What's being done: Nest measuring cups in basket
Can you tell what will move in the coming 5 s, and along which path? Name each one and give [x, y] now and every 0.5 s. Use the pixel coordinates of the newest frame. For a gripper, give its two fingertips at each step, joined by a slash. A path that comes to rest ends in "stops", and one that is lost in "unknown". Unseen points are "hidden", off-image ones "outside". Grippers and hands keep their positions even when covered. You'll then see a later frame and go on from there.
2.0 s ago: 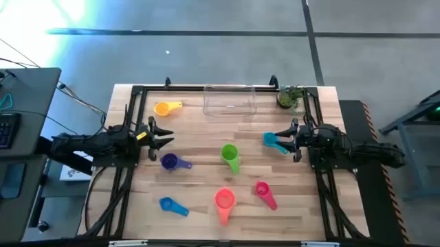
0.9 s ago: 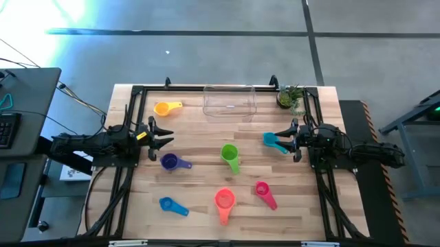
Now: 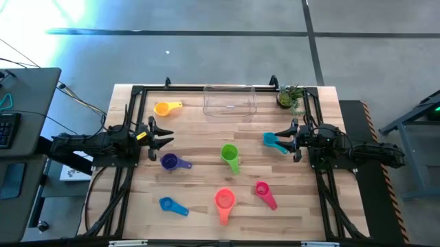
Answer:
robot's left gripper: [174, 134]/[174, 139] [174, 134]/[174, 139] [174, 134]/[174, 139] [174, 134]/[174, 139] [174, 134]/[174, 139] [174, 134]/[174, 139] [174, 133]/[174, 138] [173, 133]/[174, 138] [172, 128]/[173, 133] [169, 122]/[169, 126] [169, 122]/[169, 125]
robot's right gripper: [274, 142]/[273, 135] [274, 142]/[273, 136] [274, 142]/[273, 136] [274, 141]/[273, 136] [276, 138]/[274, 133] [301, 112]/[298, 107] [300, 92]/[298, 89] [261, 110]/[264, 109] [239, 134]/[244, 132] [235, 145]/[241, 143] [234, 149]/[240, 146]

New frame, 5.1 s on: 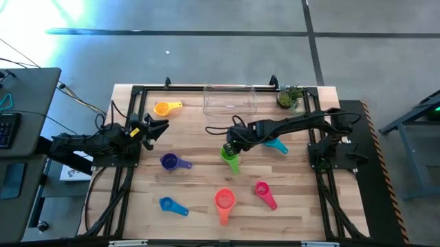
green measuring cup: [231, 157] [231, 157] [231, 158] [230, 162] [226, 172] [228, 187] [226, 200] [225, 203] [225, 202] [229, 196] [230, 197]
robot's right gripper: [234, 149]/[240, 147] [233, 151]/[239, 149] [235, 152]/[237, 152] [235, 158]/[235, 158] [233, 166]/[233, 166] [237, 183]/[238, 183] [235, 197]/[235, 197] [234, 198]/[234, 198] [236, 198]/[236, 198] [239, 193]/[239, 193] [239, 194]/[240, 194]

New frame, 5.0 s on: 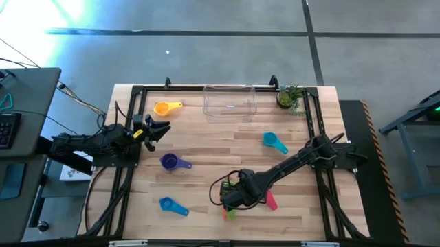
robot's left gripper: [170, 124]/[171, 127] [170, 124]/[171, 127] [170, 124]/[171, 127] [170, 124]/[171, 127] [170, 124]/[171, 127] [170, 124]/[171, 127] [171, 125]/[171, 128] [165, 129]/[163, 133] stops
robot's right gripper: [239, 194]/[240, 194] [236, 193]/[241, 194] [233, 203]/[238, 204] [233, 213]/[238, 214] [235, 213]/[240, 214] [231, 207]/[236, 208] [229, 209]/[234, 210] [243, 188]/[249, 188] [229, 164]/[234, 162] [231, 146]/[236, 143] [238, 131]/[243, 128]

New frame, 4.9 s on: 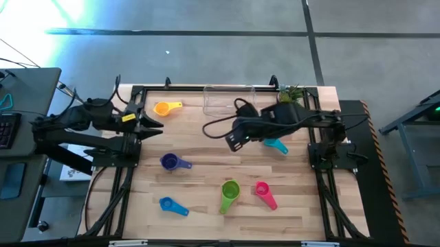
purple measuring cup: [174, 162] [174, 162] [174, 162] [174, 162] [174, 162] [174, 162] [174, 162] [174, 162] [174, 162] [177, 164] [188, 168]
robot's left gripper: [164, 127]/[164, 132] [161, 141]/[161, 145] [157, 147]/[157, 152] [155, 158]/[154, 163] [160, 160]/[159, 165] [167, 163]/[166, 169] [171, 165]/[170, 170] [172, 165]/[172, 170] [171, 165]/[171, 170] [174, 168]/[174, 169] [185, 171]/[184, 172]

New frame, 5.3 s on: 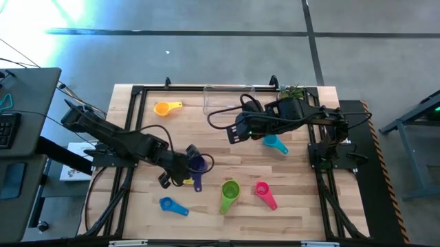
purple measuring cup: [197, 171] hidden hidden [206, 183] [213, 185] [220, 192] [224, 197] [226, 197] [227, 197] stops
robot's left gripper: [193, 172]/[193, 173] [197, 174]/[197, 175] [198, 179]/[198, 179] [199, 182]/[198, 182] [208, 180]/[208, 181] [216, 188]/[215, 188] [218, 193]/[218, 193] [220, 194]/[220, 194] [222, 192]/[222, 192] stops

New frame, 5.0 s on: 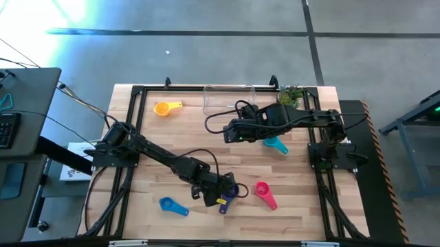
robot's left gripper: [223, 192]/[221, 193] [222, 185]/[219, 187] [218, 169]/[216, 172] [205, 140]/[205, 144] [183, 114]/[185, 117] [168, 87]/[171, 88] [163, 80]/[165, 82] [167, 84]/[169, 85] [159, 89]/[162, 91] [158, 99]/[160, 101] [157, 99]/[159, 101]
robot's right gripper: [237, 134]/[244, 133] [238, 135]/[244, 133] [240, 127]/[246, 124] [246, 116]/[251, 113] [254, 104]/[258, 99] [255, 102]/[259, 97] [256, 98]/[260, 93] [256, 96]/[260, 92] [257, 93]/[262, 89] [256, 92]/[260, 88] [254, 90]/[258, 87]

